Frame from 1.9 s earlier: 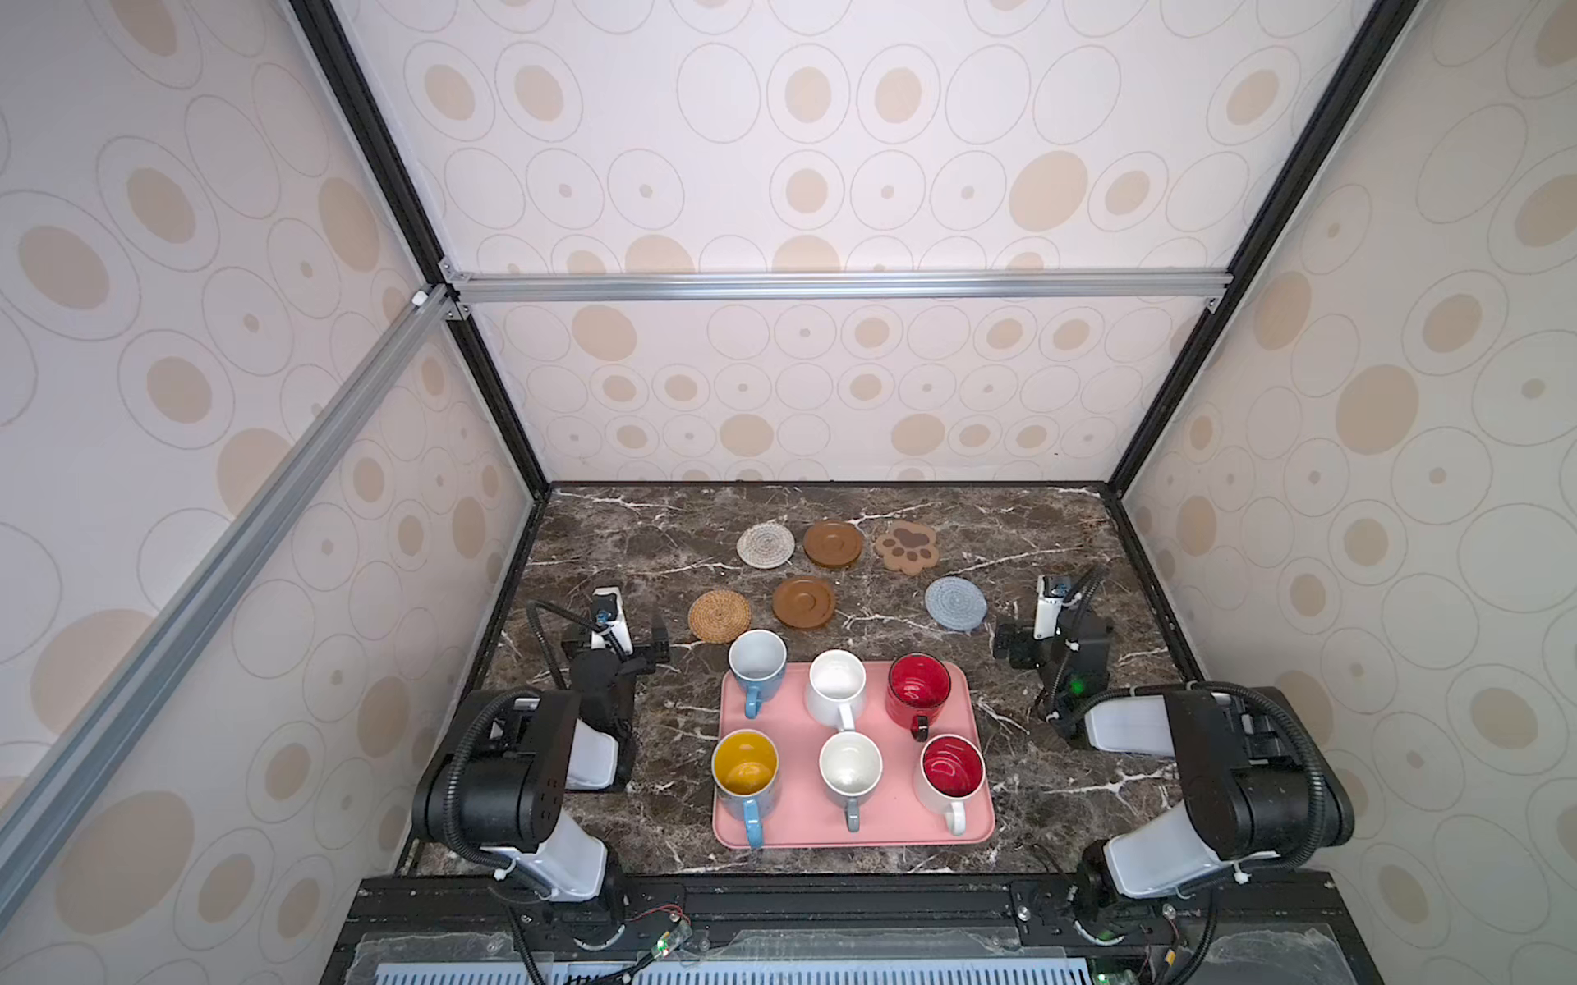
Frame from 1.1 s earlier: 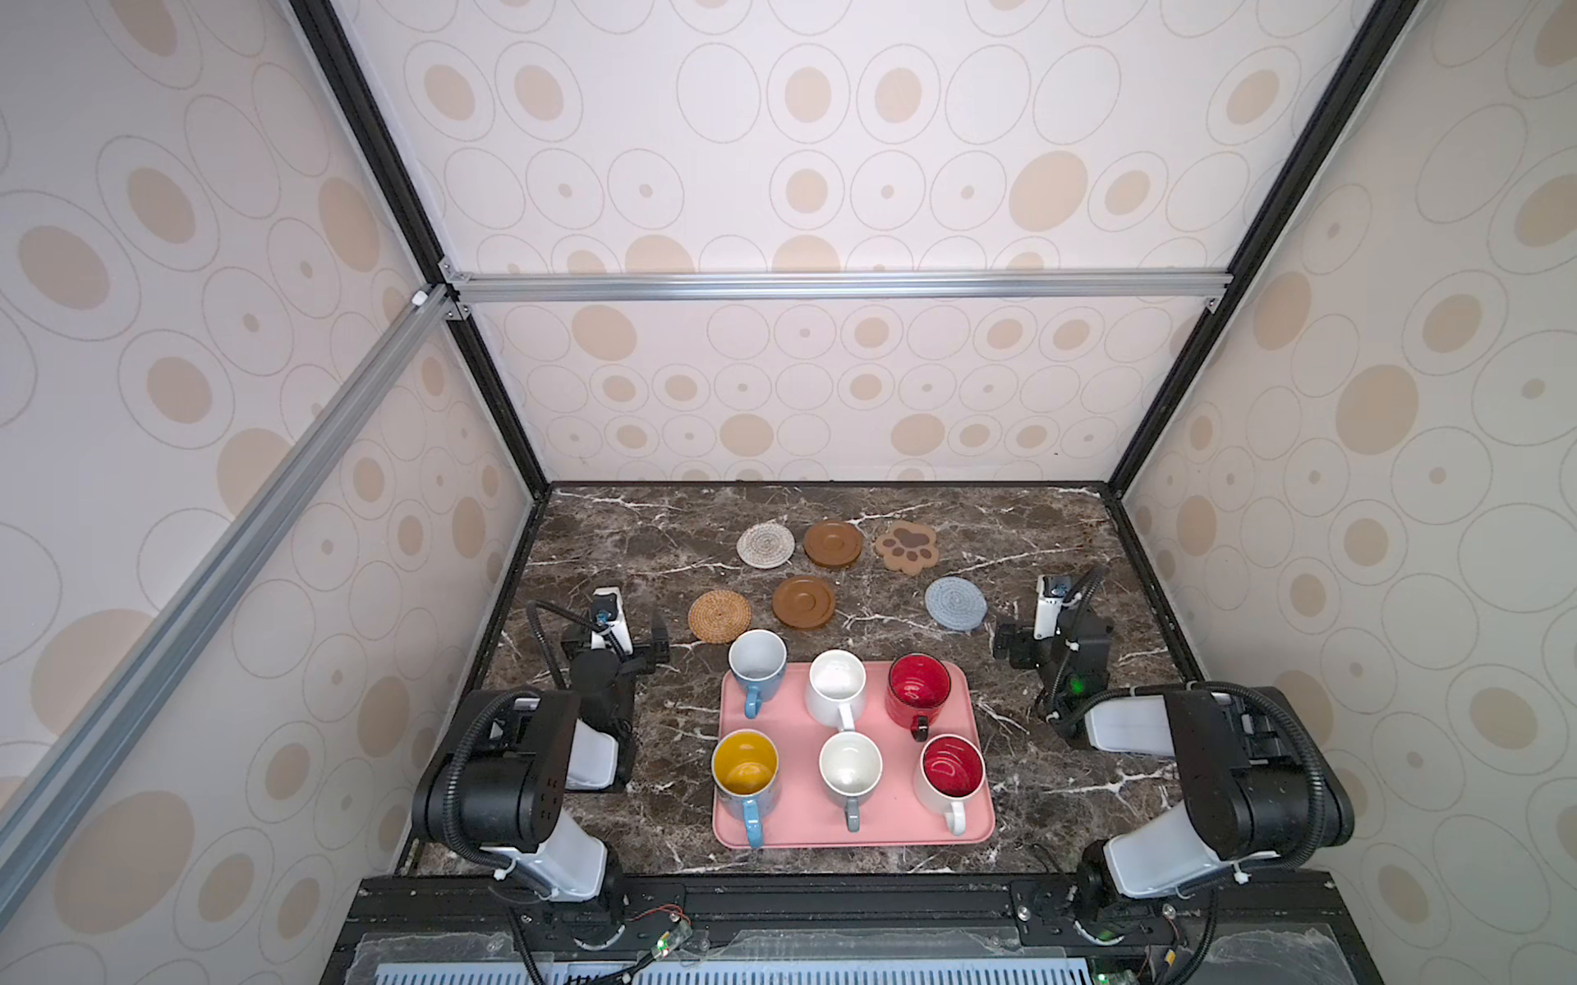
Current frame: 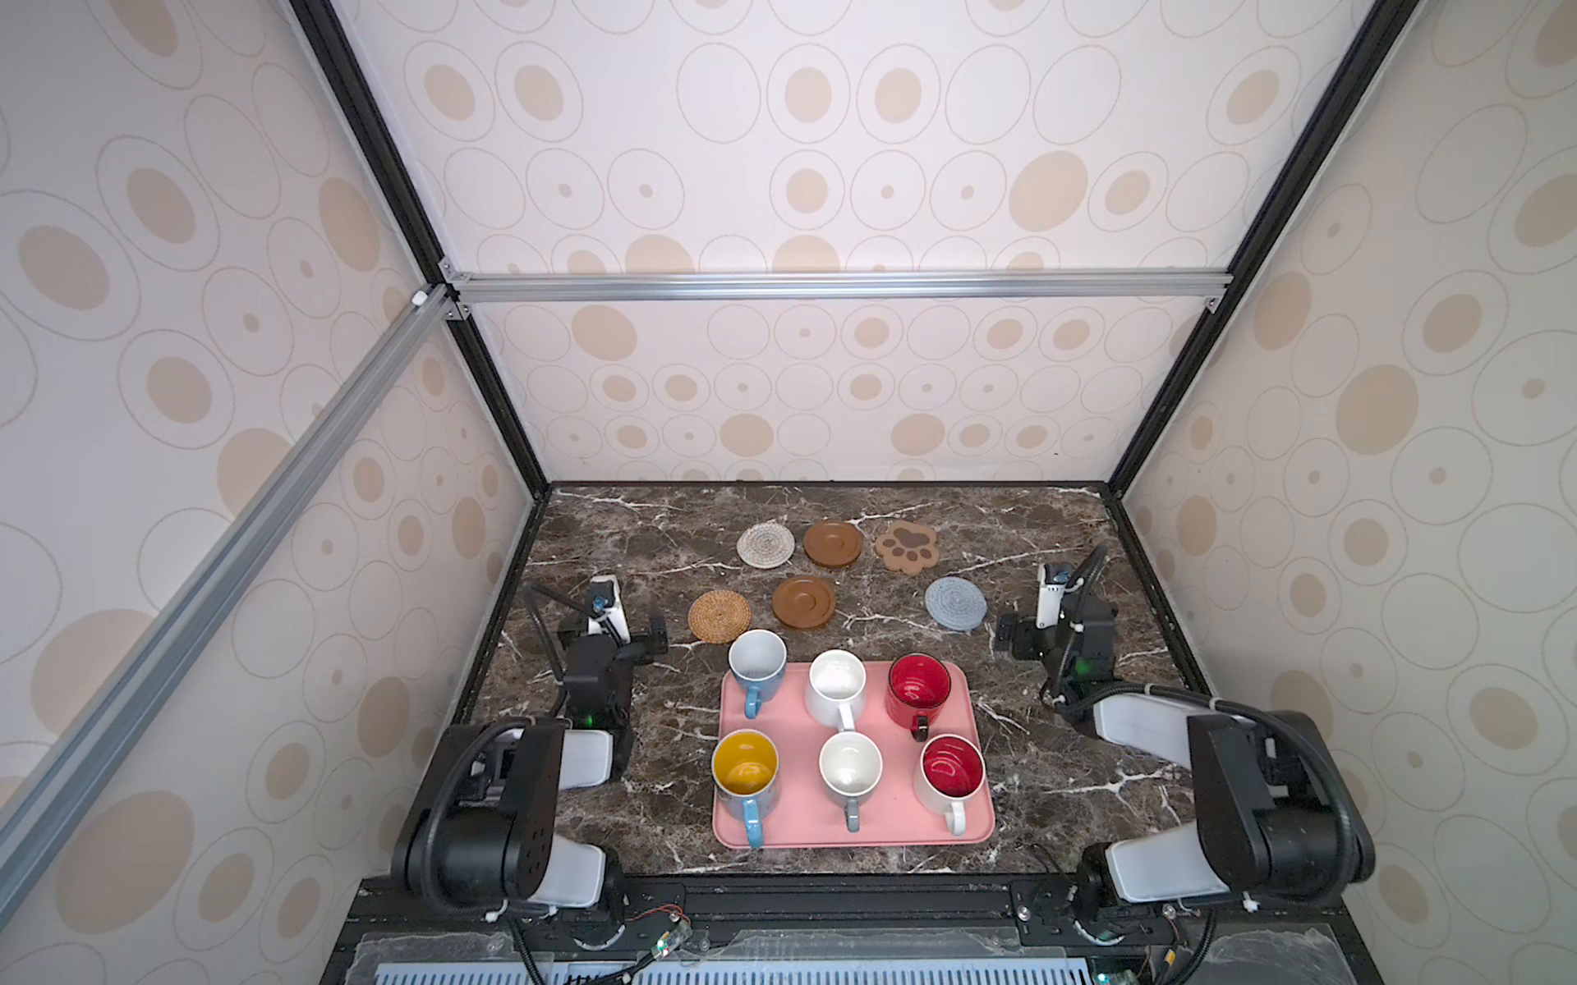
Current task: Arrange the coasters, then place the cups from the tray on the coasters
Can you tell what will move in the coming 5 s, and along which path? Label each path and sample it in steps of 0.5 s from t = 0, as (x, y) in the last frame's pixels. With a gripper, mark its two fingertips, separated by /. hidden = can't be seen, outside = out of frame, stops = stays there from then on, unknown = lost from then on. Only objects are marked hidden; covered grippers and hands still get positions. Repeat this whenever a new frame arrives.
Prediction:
tan woven round coaster: (719, 616) (719, 616) (719, 616) (719, 616) (719, 616) (710, 614) (678, 606) (666, 598) stops
left gripper: (658, 616)/(663, 648) (697, 575)/(703, 611) (734, 557)/(740, 593) (757, 567)/(758, 599) (768, 578)/(765, 608) (756, 574)/(755, 606) (725, 565)/(727, 594) (714, 558)/(715, 587) (720, 540)/(721, 570) (738, 513)/(743, 545) (757, 500)/(764, 532)
right gripper: (1005, 616)/(998, 648) (1011, 580)/(1003, 618) (997, 585)/(990, 620) (983, 600)/(980, 630) (975, 606)/(978, 633) stops

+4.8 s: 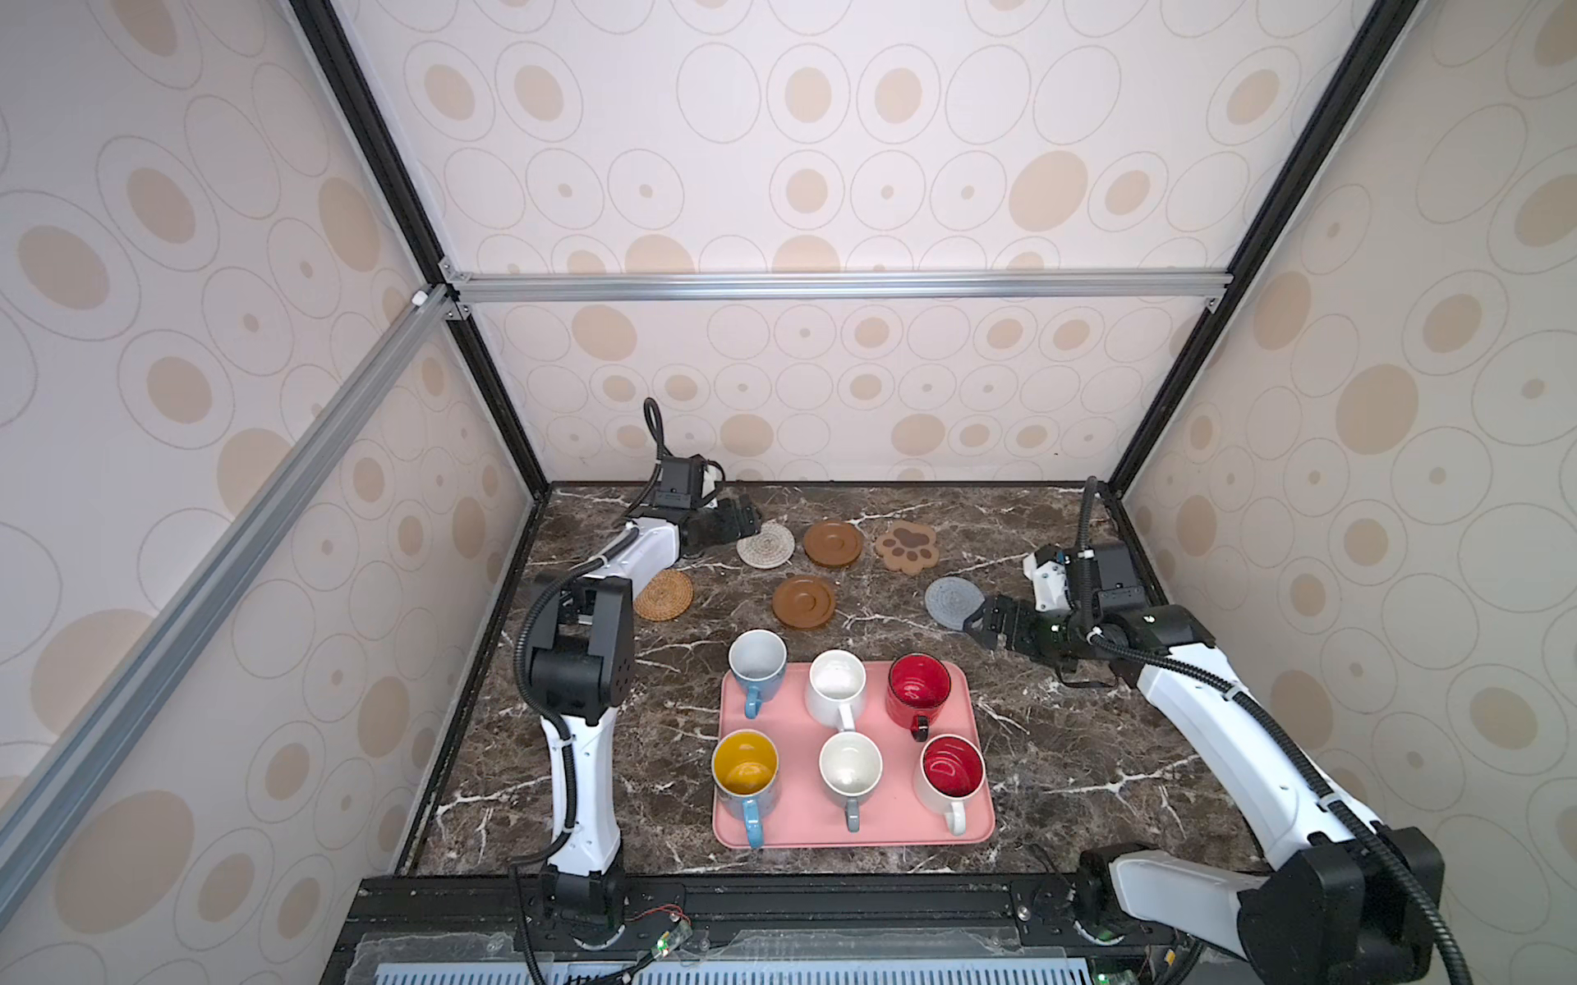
whitish round coaster: (766, 544) (764, 548) (762, 551) (747, 579) (738, 589) stops
left gripper: (749, 497)/(756, 529) (769, 504)/(775, 535) (789, 511)/(794, 541) (779, 537)/(784, 566) (772, 545)/(777, 577) (769, 550)/(774, 581) (766, 554)/(771, 584) (769, 534)/(774, 569) (765, 550)/(770, 582) (761, 539)/(767, 572) (735, 531)/(746, 566)
right gripper: (971, 611)/(978, 640) (972, 613)/(978, 642) (973, 615)/(978, 645) (973, 616)/(978, 645) (973, 616)/(978, 645) (973, 616)/(978, 645) (973, 616)/(978, 645) (973, 616)/(978, 645) (971, 617)/(976, 646) (955, 599)/(957, 630) (891, 563)/(887, 596)

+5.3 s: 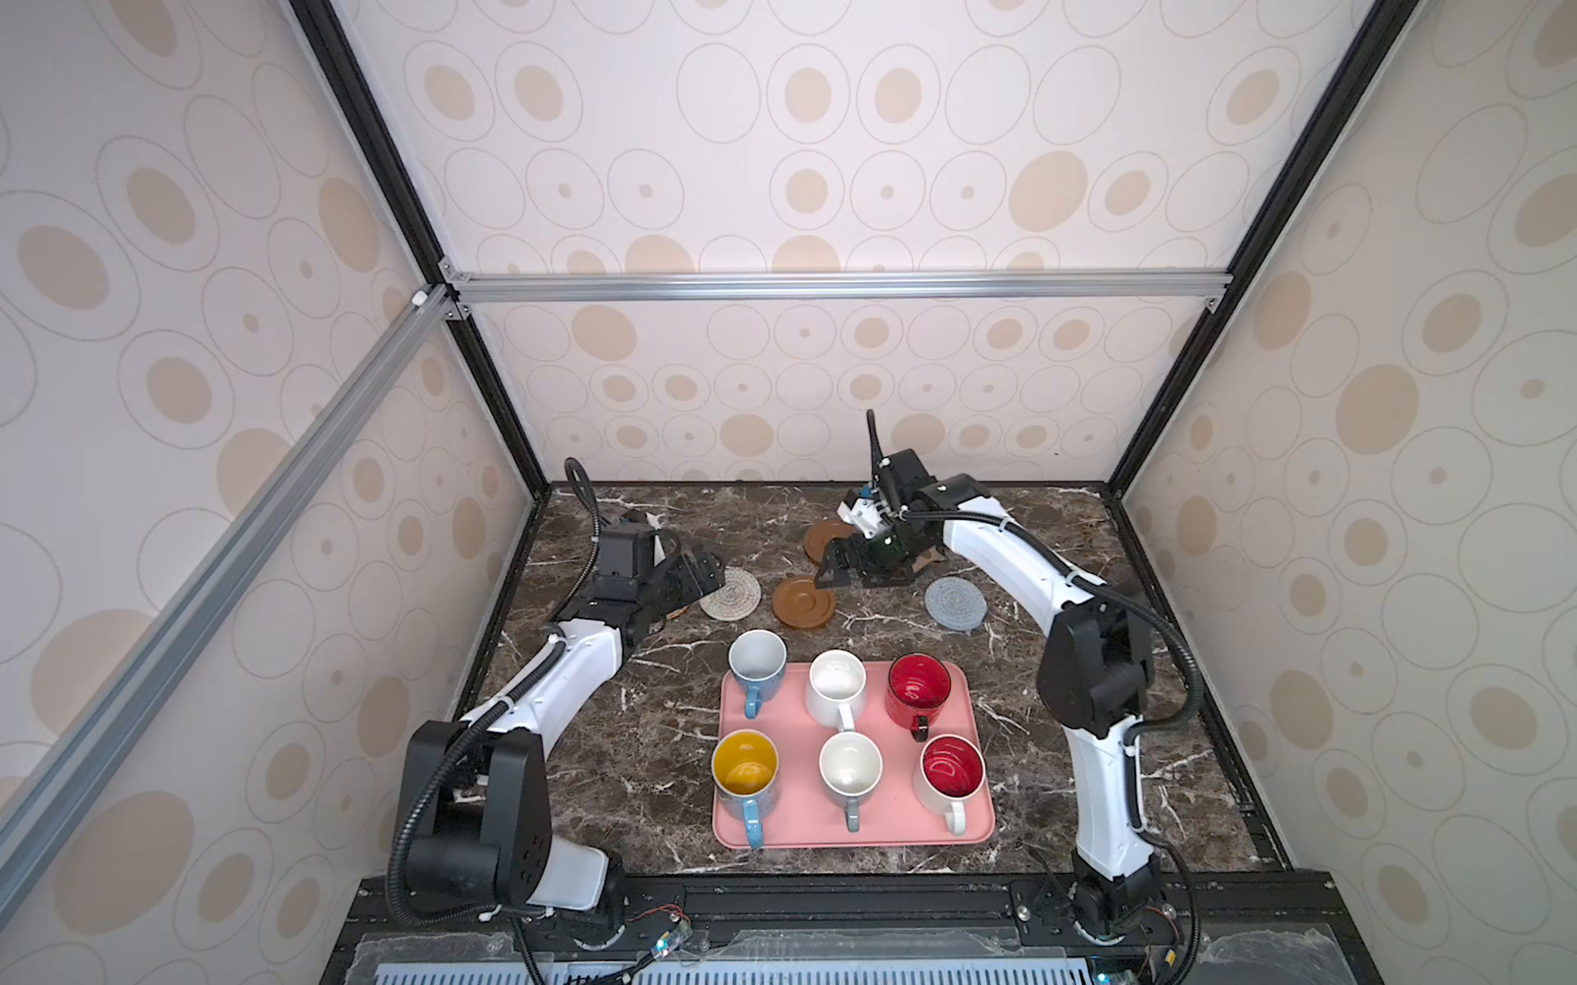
left gripper: (707, 549)/(722, 584) (705, 559)/(719, 592) (703, 568)/(716, 601) (702, 574)/(715, 606) (700, 574)/(712, 606) (699, 574)/(712, 606) (698, 574)/(712, 606) stops
right gripper: (825, 552)/(821, 586) (799, 563)/(792, 598) (772, 574)/(764, 611) (756, 581)/(744, 618) (759, 583)/(749, 618) (765, 568)/(763, 602) (779, 529)/(796, 562) (795, 498)/(828, 533) (815, 504)/(853, 551) (823, 513)/(867, 561) (833, 528)/(879, 569)

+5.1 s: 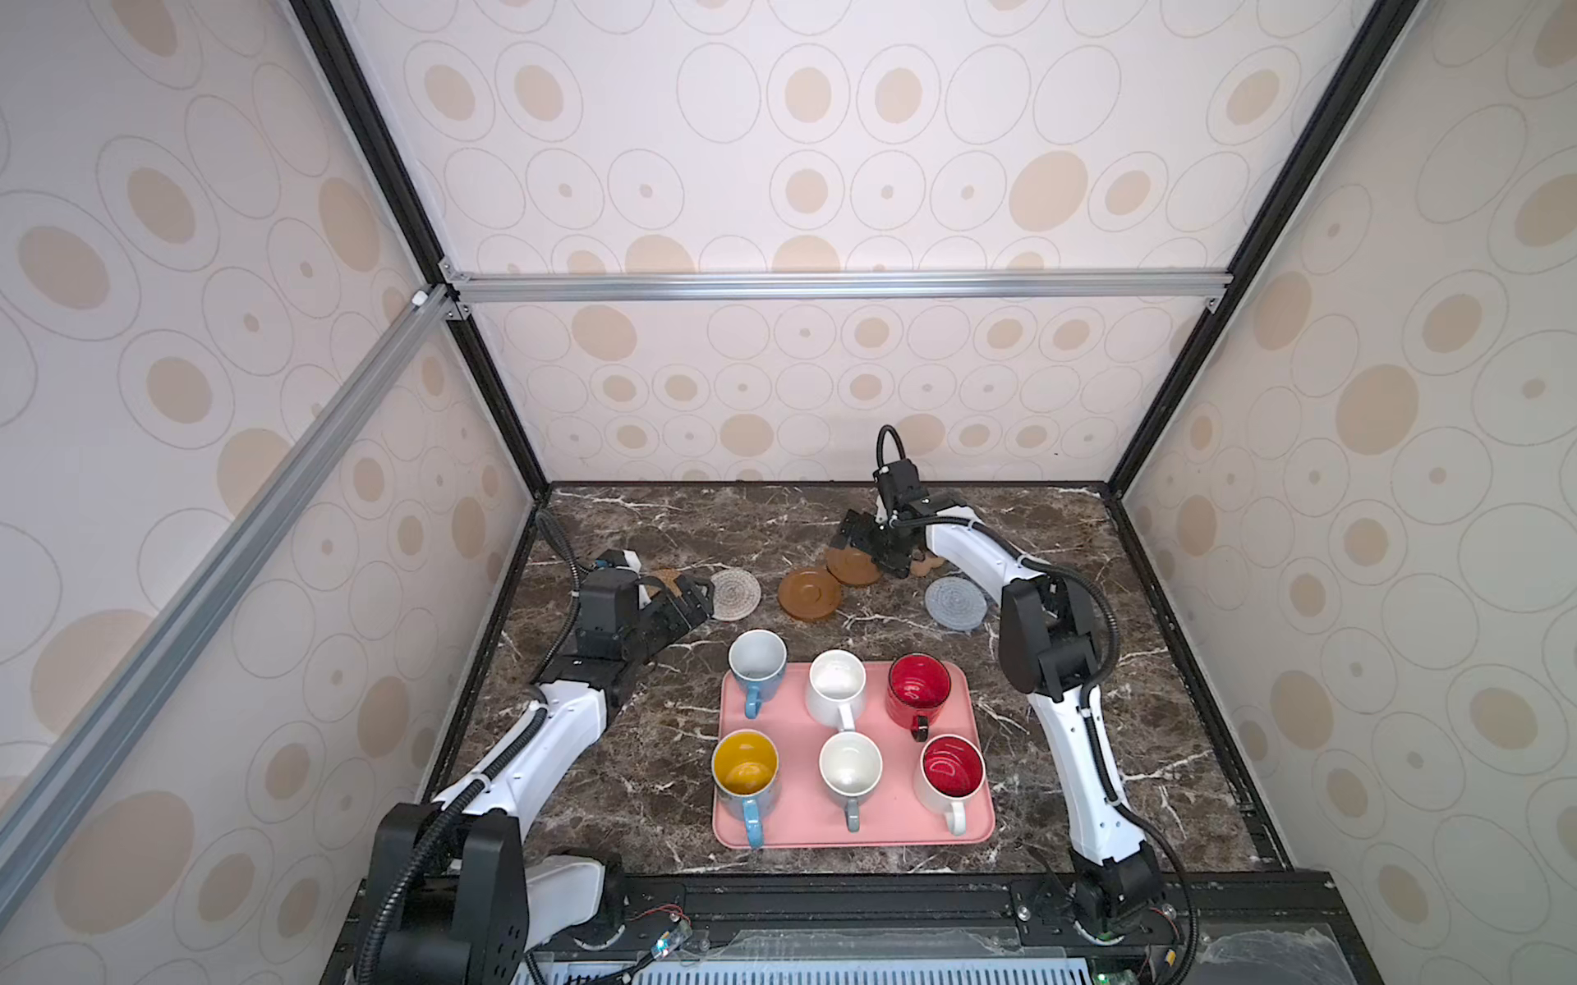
brown wooden round coaster: (853, 564) (873, 579) (882, 585) stops
paw-shaped cork coaster: (912, 549) (920, 552) (922, 552) (922, 552) (922, 552) (922, 552) (924, 554) (939, 555) (959, 556) (978, 556) (991, 557)
right gripper: (835, 532)/(882, 571) (849, 553)/(901, 587) (854, 568)/(911, 597) (853, 571)/(912, 601) (861, 540)/(915, 571) (862, 521)/(911, 556) (858, 516)/(903, 554) (875, 514)/(917, 556) (897, 513)/(935, 558) (919, 512)/(954, 561) (938, 503)/(967, 557)

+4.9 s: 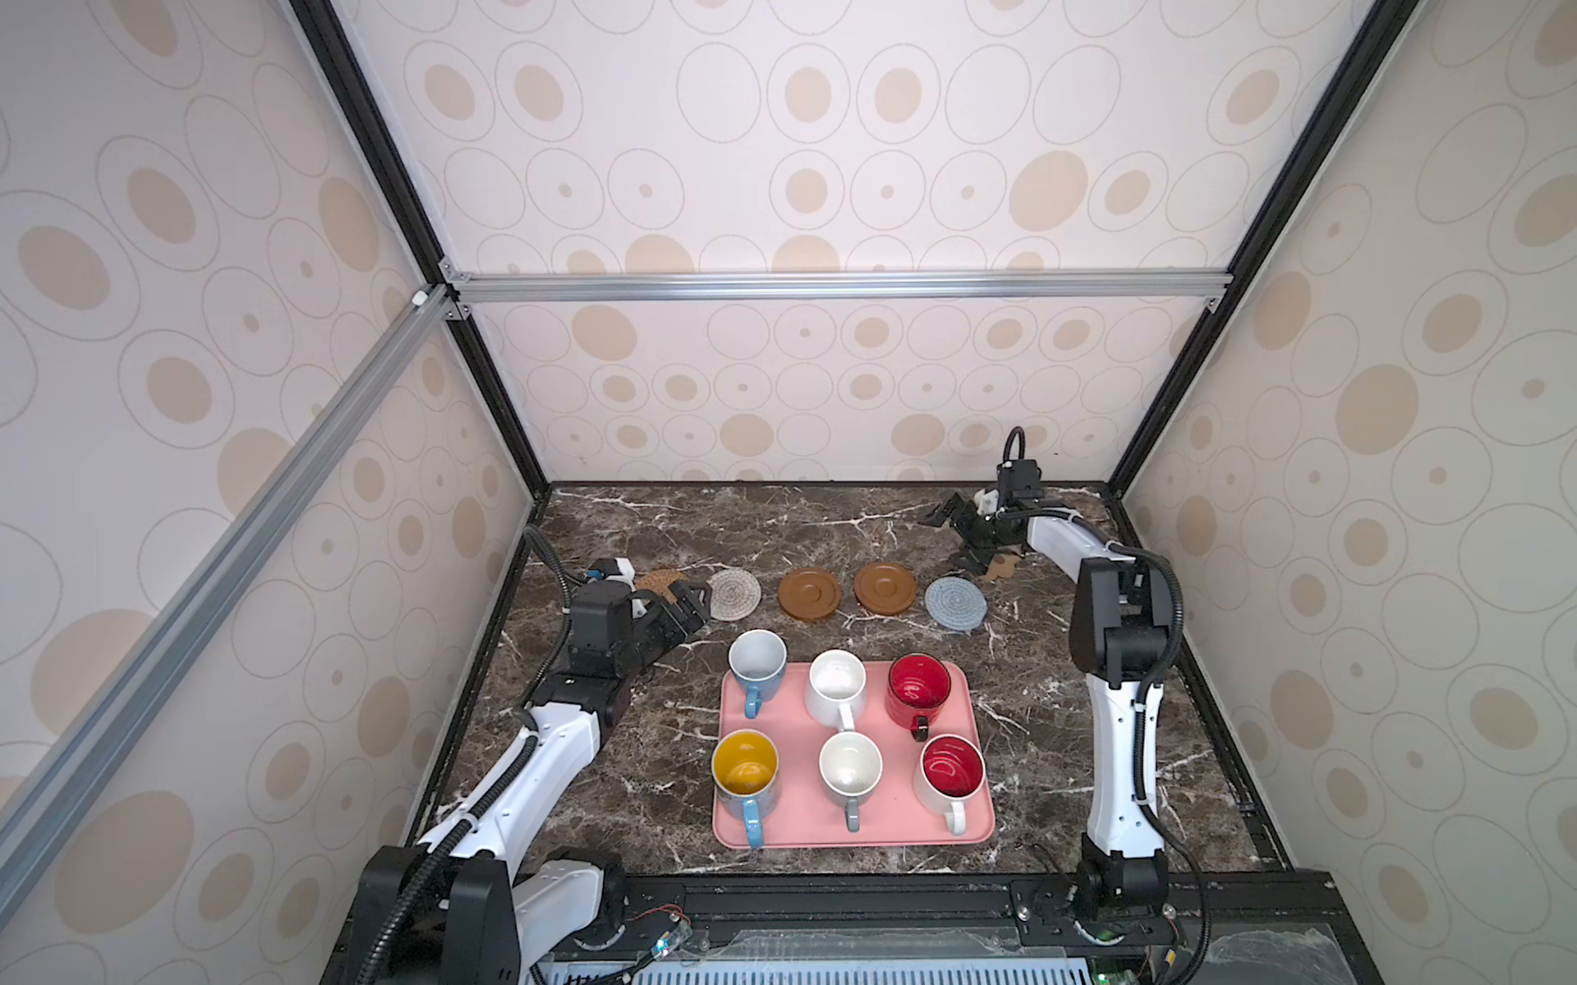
paw-shaped cork coaster: (991, 557) (991, 557) (991, 557) (1006, 567) (1027, 582) (1030, 581) (1030, 581) (1029, 581) (1028, 581) (1028, 596) (1028, 601)
right gripper: (934, 515)/(966, 566) (951, 470)/(971, 529) (956, 478)/(973, 539) (986, 489)/(993, 552) (993, 505)/(1008, 571) (1017, 492)/(1032, 561) (1038, 497)/(1049, 566) (1040, 502)/(1048, 570) (1042, 507)/(1047, 574) (1038, 524)/(1058, 588) (1037, 531)/(1065, 598)

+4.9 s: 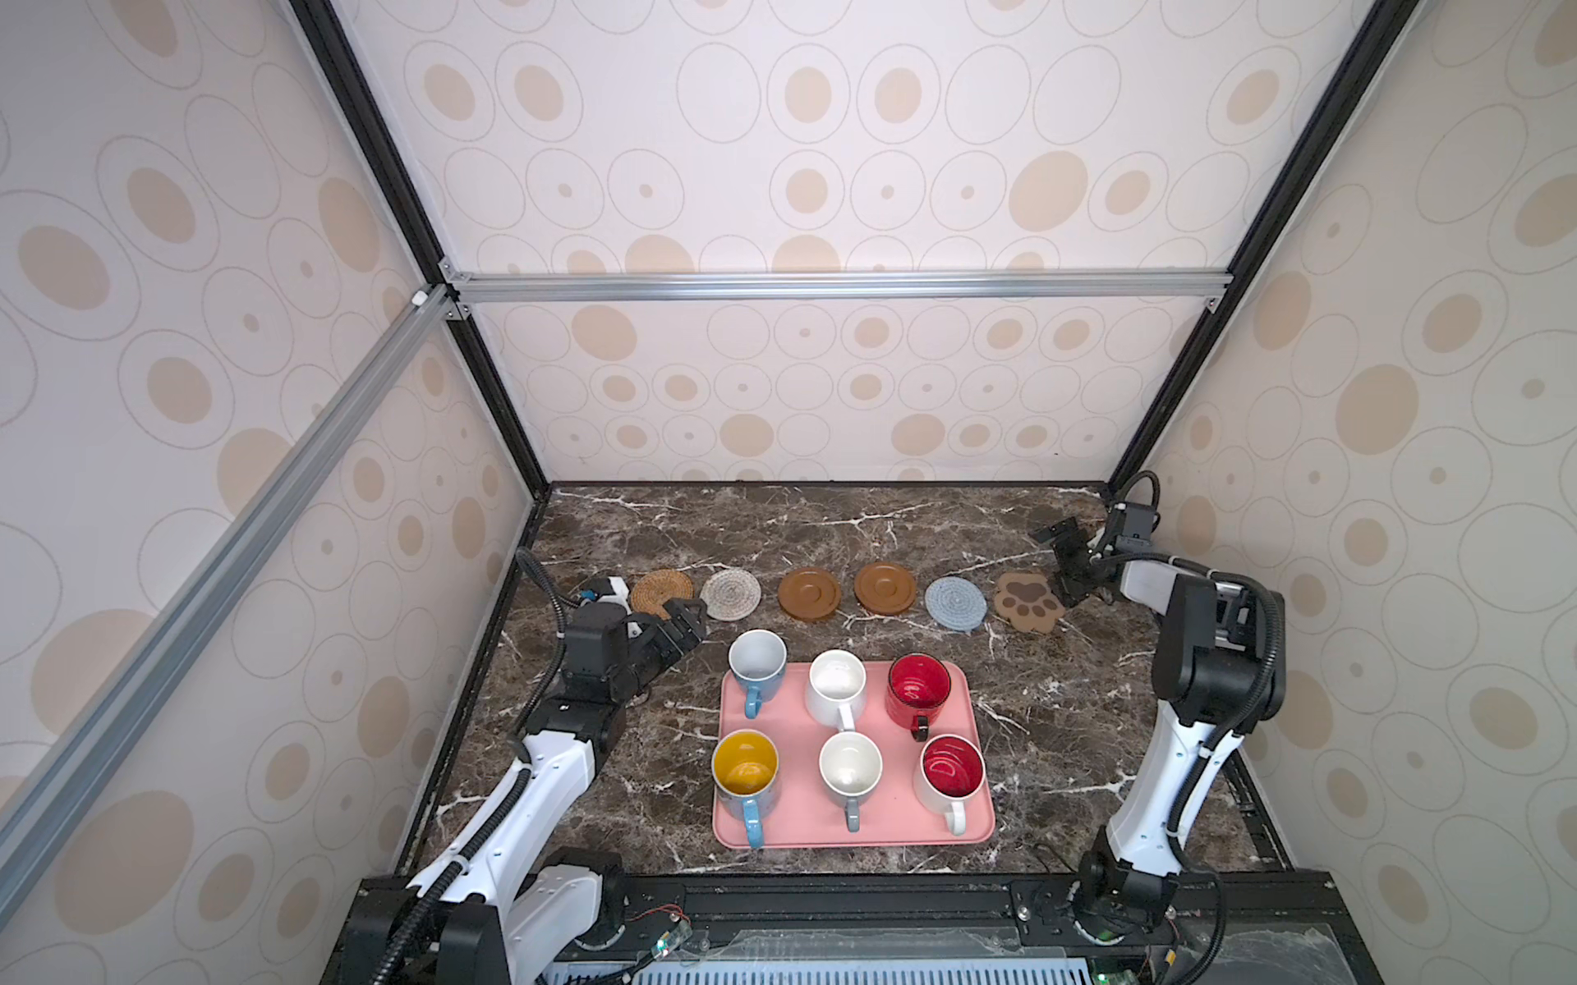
right gripper: (1035, 534)/(1064, 601) (1045, 517)/(1069, 586) (959, 557)/(995, 616) (935, 582)/(978, 639) (929, 586)/(976, 645) (939, 587)/(985, 645) (990, 592)/(1029, 657) (1013, 596)/(1050, 665) (1016, 587)/(1053, 654) (1028, 578)/(1065, 647) (1042, 571)/(1079, 643)

